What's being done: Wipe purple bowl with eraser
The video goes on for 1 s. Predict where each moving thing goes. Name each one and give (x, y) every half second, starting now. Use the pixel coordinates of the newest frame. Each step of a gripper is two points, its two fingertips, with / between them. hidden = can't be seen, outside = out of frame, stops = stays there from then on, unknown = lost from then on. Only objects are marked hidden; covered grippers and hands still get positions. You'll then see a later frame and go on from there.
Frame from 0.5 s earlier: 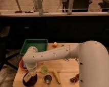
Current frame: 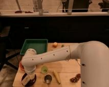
rectangular eraser: (26, 80) (30, 81) (31, 79)
robot gripper: (31, 79)/(28, 76) (35, 80)/(32, 76) (36, 77)/(33, 74)

